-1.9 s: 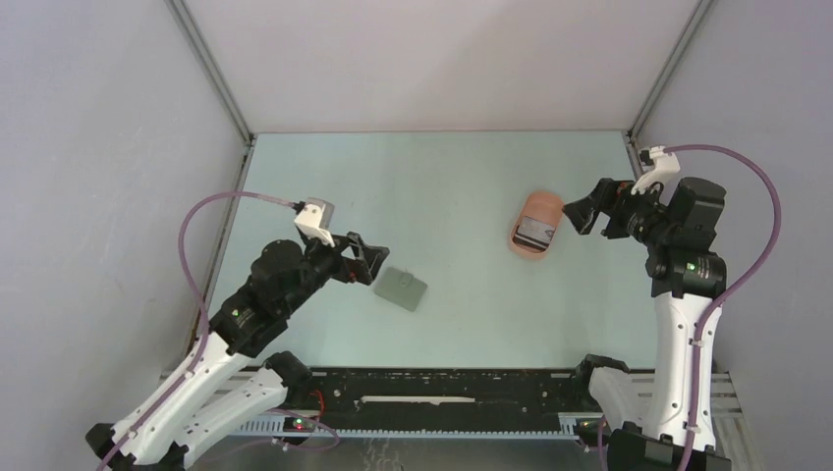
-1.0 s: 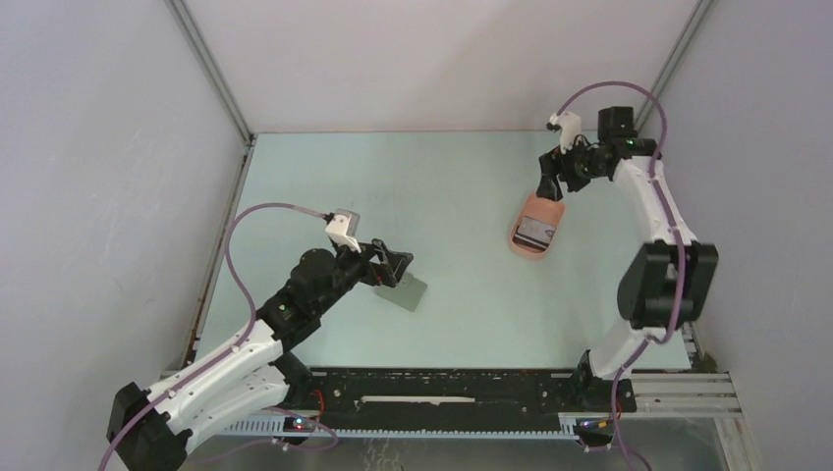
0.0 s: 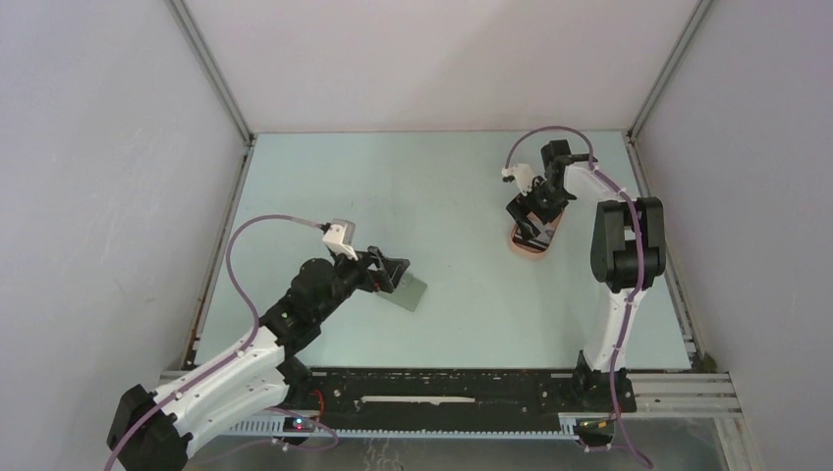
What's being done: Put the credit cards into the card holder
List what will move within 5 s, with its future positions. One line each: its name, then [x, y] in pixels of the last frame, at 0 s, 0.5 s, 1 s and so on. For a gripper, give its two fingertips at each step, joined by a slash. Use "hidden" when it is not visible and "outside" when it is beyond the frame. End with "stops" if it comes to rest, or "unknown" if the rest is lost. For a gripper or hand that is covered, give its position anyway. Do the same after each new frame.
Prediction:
green card holder: [401, 289] [401, 289] [401, 289] [401, 289] [405, 288] [415, 288] [426, 289] [429, 292] [425, 292] [429, 287] [444, 272]
robot's left gripper: [377, 254]/[406, 260] [372, 278]/[389, 274] [369, 293]/[381, 284] [374, 294]/[383, 285] [383, 283]/[386, 280] [392, 274]/[394, 273] [386, 281]/[408, 276] [404, 293]/[422, 294] [410, 301]/[421, 300] [414, 298]/[414, 298] [424, 270]/[424, 270]
robot's right gripper: [525, 239]/[543, 220] [468, 254]/[474, 225] [414, 285]/[400, 256] [408, 285]/[398, 271] [410, 286]/[407, 282] [423, 282]/[423, 282] [436, 279]/[436, 279] [430, 277]/[430, 277] [433, 274]/[433, 274] [443, 274]/[443, 274] [473, 264]/[478, 253]

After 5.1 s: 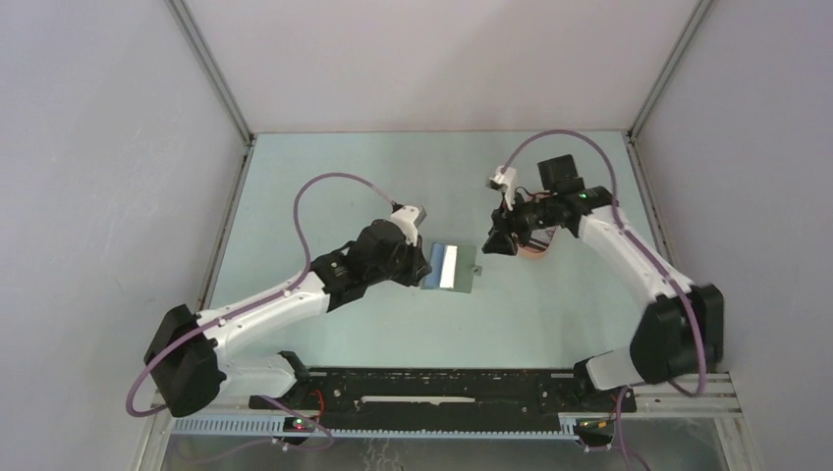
green card holder: [449, 267] [450, 270] [450, 271] [442, 279] stops
robot's left gripper: [429, 268]/[429, 268] [432, 271]/[432, 271] [435, 268]/[435, 268] [422, 282]/[422, 282] [412, 287]/[416, 286] [408, 279]/[413, 279] [440, 285]/[440, 285] [448, 282]/[450, 282] [446, 277]/[452, 278] stops
robot's right gripper: [481, 251]/[487, 236] [453, 258]/[453, 258] [450, 264]/[450, 264] [456, 280]/[456, 280] [455, 281]/[455, 281] [457, 280]/[457, 280] [457, 279]/[458, 278] [471, 249]/[473, 248] [503, 218]/[521, 203] [522, 229]/[541, 212] [526, 241]/[541, 220]

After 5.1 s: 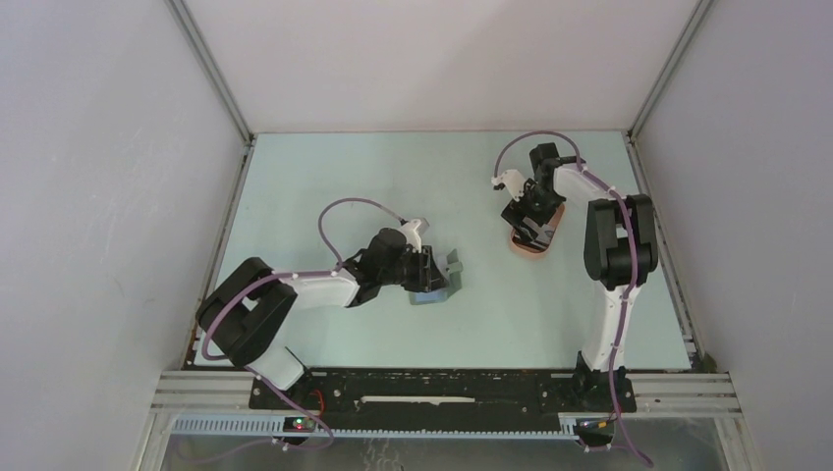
robot's left gripper: [439, 282]/[447, 283] [440, 278]/[448, 279] [441, 278]/[450, 279] [446, 274]/[454, 275] [445, 278]/[454, 279] [447, 276]/[455, 277] [466, 258]/[478, 259] [494, 238]/[509, 231] [511, 224]/[527, 215] [515, 226]/[530, 217] [526, 222]/[530, 219]

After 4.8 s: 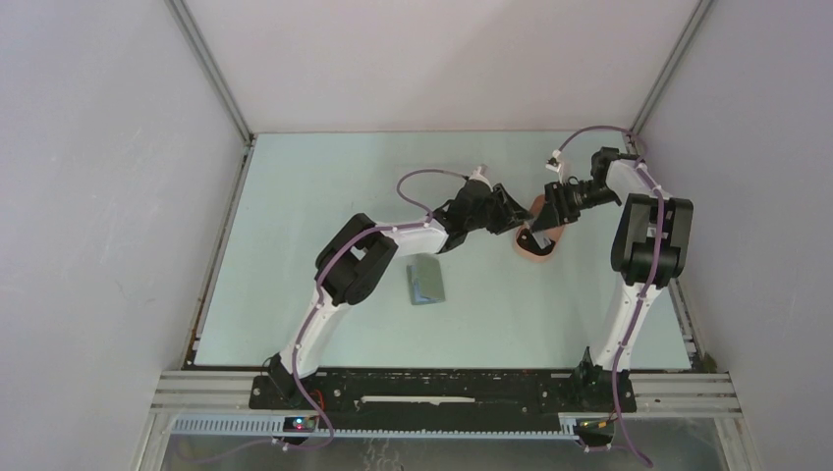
silver-white credit card: [538, 232] [539, 230] [539, 221] [531, 214] [542, 215] [547, 218] [553, 227] [543, 221] [539, 222] [535, 223] [533, 224]
robot's left gripper: [524, 221]/[532, 216] [533, 218]/[533, 218] [532, 207]/[532, 207] [525, 200]/[525, 200] [535, 199]/[535, 199] [534, 199]/[536, 200] [482, 192]/[489, 195] [434, 212]/[443, 219] [403, 238]/[414, 246] stops
robot's right gripper: [533, 229]/[541, 227] [535, 229]/[543, 226] [546, 222]/[558, 215] [549, 216]/[557, 212] [534, 218]/[537, 215] [536, 219]/[536, 219] [545, 230]/[545, 230] [538, 222]/[538, 222] stops

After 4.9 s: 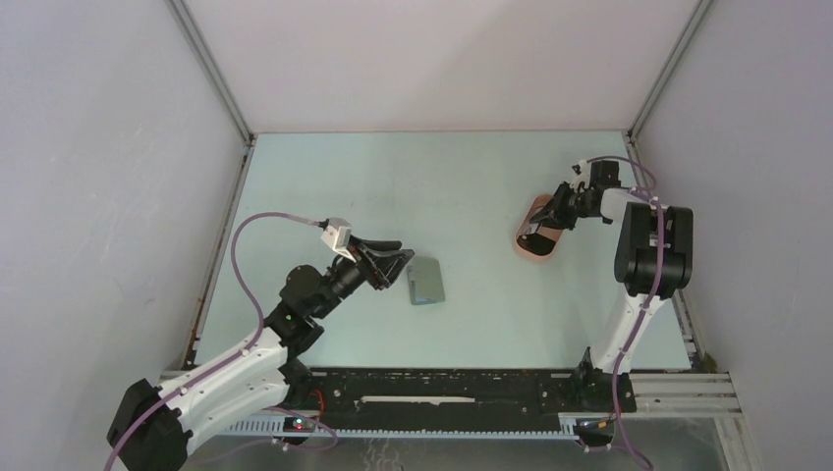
black credit card: [535, 242] [535, 242] [535, 242] [539, 236] [545, 225] [547, 225] [548, 225] [552, 224] stops
robot's right gripper: [533, 220]/[534, 221] [538, 219]/[539, 220] [542, 217]/[544, 218] [546, 221]/[546, 221] [546, 218]/[547, 219] [547, 218]/[549, 219] [550, 218]/[551, 220] [555, 223]/[555, 223] stops

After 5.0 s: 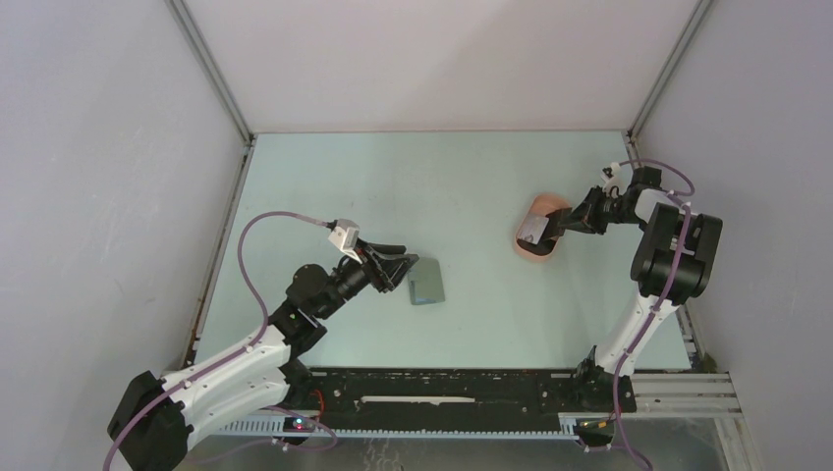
black credit card: [556, 224] [558, 223] [557, 223] [561, 221] [562, 220] [557, 219] [558, 222] [562, 221] [558, 221] [531, 229] [504, 236]
robot's left gripper: [406, 247]/[417, 255] [406, 248]/[417, 255] [407, 247]/[417, 255] [406, 247]/[417, 254] [407, 247]/[417, 254] [407, 247]/[417, 254] [407, 247]/[417, 254] [407, 247]/[417, 254] [407, 247]/[418, 255] [403, 245]/[426, 262] [426, 249]/[434, 268]
robot's right gripper: [561, 224]/[561, 224] [563, 224]/[563, 224] [563, 224]/[563, 224] [567, 223]/[567, 223] [568, 221]/[568, 221] [562, 220]/[562, 220] [564, 224]/[564, 224] [566, 224]/[566, 224] [576, 218]/[576, 218] [586, 199]/[586, 199] [510, 235]/[510, 235]

